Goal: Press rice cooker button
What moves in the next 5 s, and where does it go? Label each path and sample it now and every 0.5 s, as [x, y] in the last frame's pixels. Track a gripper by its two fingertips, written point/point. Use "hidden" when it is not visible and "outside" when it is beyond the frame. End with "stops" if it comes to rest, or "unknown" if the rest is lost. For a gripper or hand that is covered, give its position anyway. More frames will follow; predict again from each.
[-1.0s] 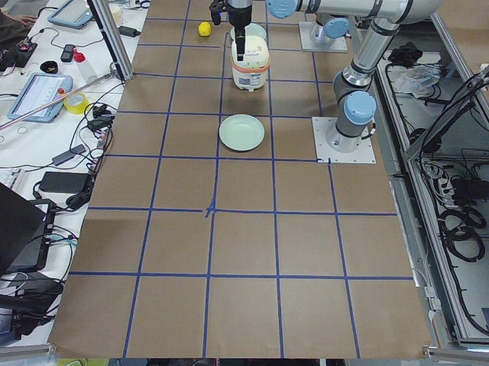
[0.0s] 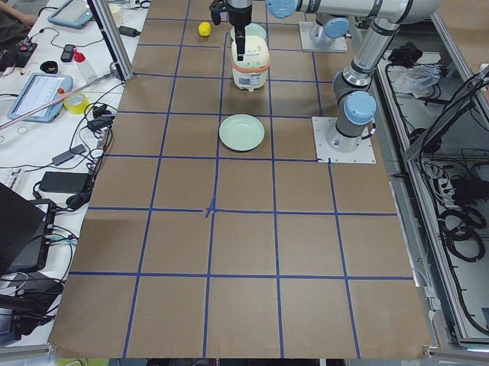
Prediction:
right gripper: outside outside outside outside outside [247, 27]/[247, 26] [247, 31]/[247, 30] [247, 35]/[247, 34] [248, 38]/[248, 37] outside outside

